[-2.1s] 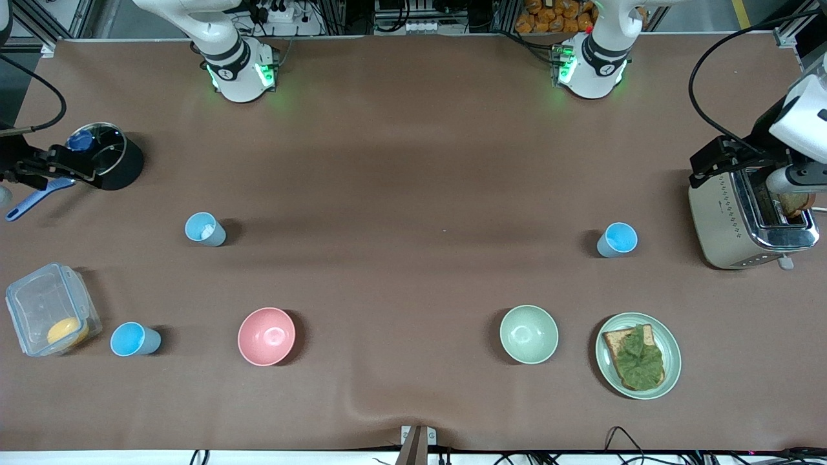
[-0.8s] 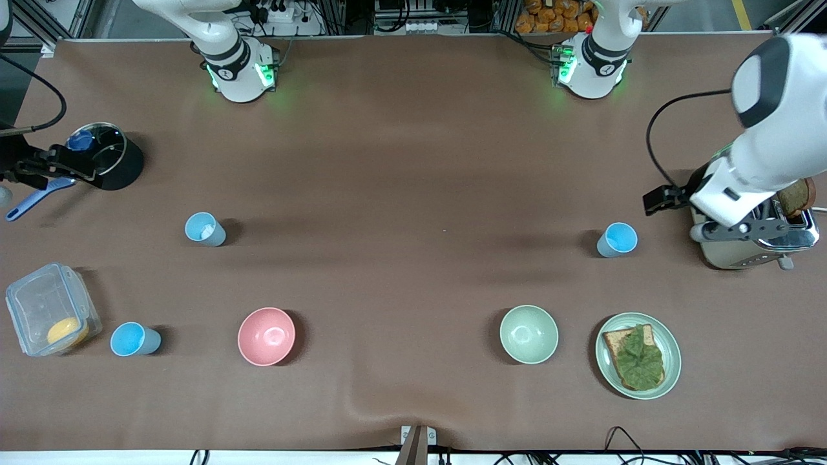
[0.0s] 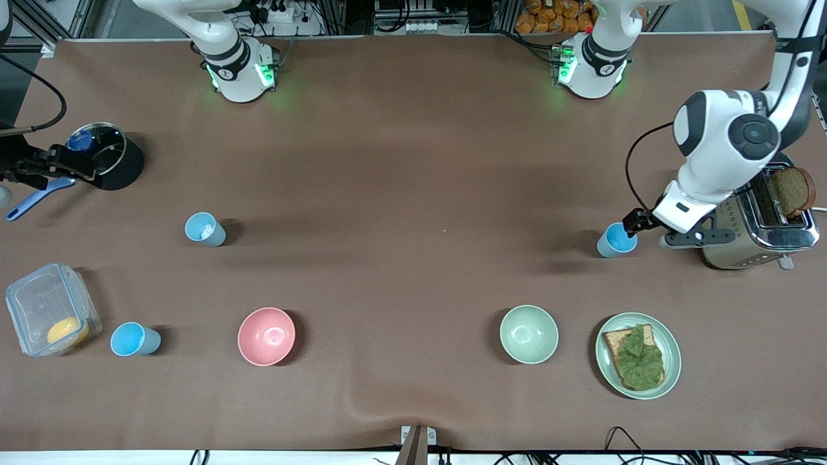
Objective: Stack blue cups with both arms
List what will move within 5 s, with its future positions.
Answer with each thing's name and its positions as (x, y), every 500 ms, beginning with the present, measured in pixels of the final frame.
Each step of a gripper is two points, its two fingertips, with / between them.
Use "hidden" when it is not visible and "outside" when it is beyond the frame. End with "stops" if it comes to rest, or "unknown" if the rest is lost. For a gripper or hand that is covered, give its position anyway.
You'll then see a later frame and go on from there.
pale blue cup: (204, 229) (204, 229) (205, 230) (206, 231) (208, 232) (209, 232) (210, 232) (214, 231) (235, 228) (308, 222) hidden
bright blue cup: (618, 240) (618, 240) (618, 240) (618, 240) (619, 242) (625, 245) (633, 244) (623, 247) (604, 246) (584, 244) (575, 243)
robot's left gripper: (632, 235)/(671, 233) (622, 231)/(659, 229) (619, 233)/(655, 230) (620, 235)/(654, 232) (627, 238)/(639, 237) (639, 247)/(640, 247) (654, 242)/(655, 242) (643, 246)/(645, 246) (624, 244)/(625, 244) (601, 241)/(602, 241) (592, 240)/(593, 240)
robot's right gripper: (49, 185)/(100, 183) (88, 196)/(137, 192) (163, 227)/(205, 220) (191, 224)/(228, 218) (202, 222)/(237, 217) (203, 222)/(236, 216) (214, 221)/(229, 219) (215, 222)/(217, 222) (234, 221)/(235, 220) (326, 210)/(327, 210) (371, 209)/(372, 209)

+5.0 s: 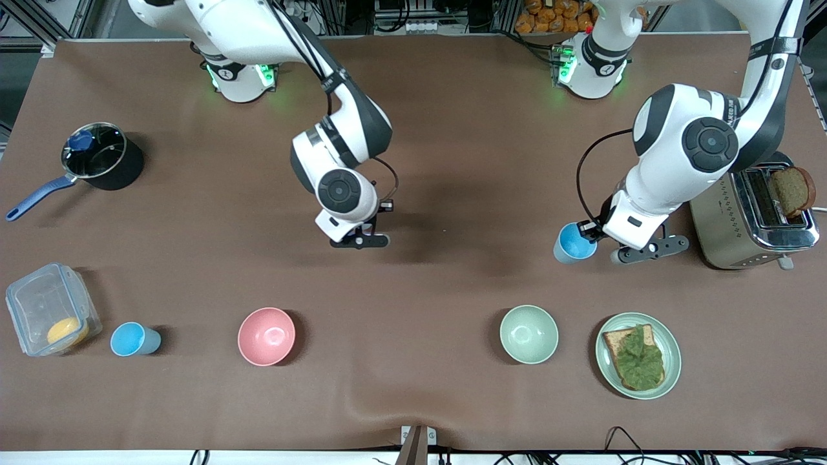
bright blue cup: (575, 243) (575, 243) (575, 244) (566, 243) (538, 239) (508, 234) (458, 225) (408, 217) (376, 212) stops
robot's left gripper: (592, 240)/(593, 240) (592, 240)/(593, 240) (593, 241)/(594, 241) (593, 242)/(594, 241) (572, 238)/(573, 238) (520, 227)/(521, 227) (472, 222)/(473, 222) (419, 207)/(420, 206) (389, 201)/(389, 200) (381, 198)/(382, 198) (377, 200)/(385, 196)
robot's right gripper: (369, 208)/(370, 208) (381, 213)/(383, 213) (383, 214)/(402, 212) (358, 216)/(396, 215) (322, 218)/(362, 220) (242, 218)/(284, 225) (120, 207)/(165, 211) (70, 171)/(117, 178) (56, 174)/(104, 181) (47, 178)/(95, 185) (47, 178)/(95, 185)

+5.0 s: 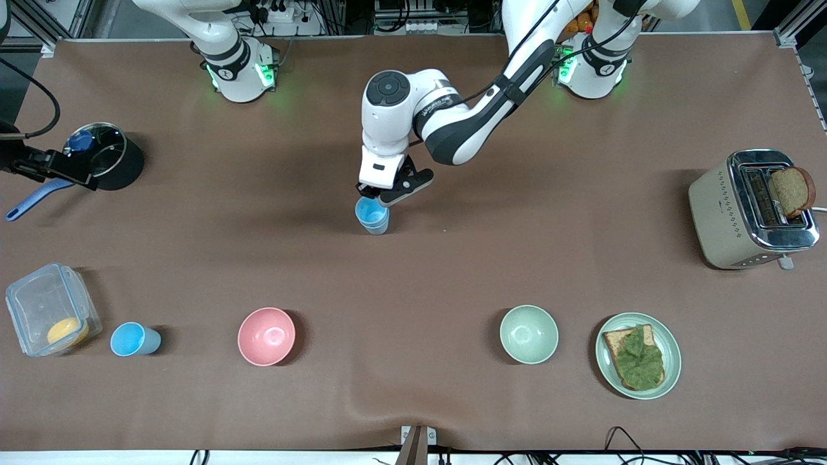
robot's left gripper: (379, 199)/(384, 196) (387, 226)/(417, 208) (469, 242)/(507, 220) (555, 251)/(601, 232) (622, 242)/(674, 230) (651, 224)/(705, 213) (687, 195)/(743, 188) (698, 186)/(755, 182) (703, 181)/(761, 178) (707, 176)/(765, 172) (714, 168)/(773, 164)

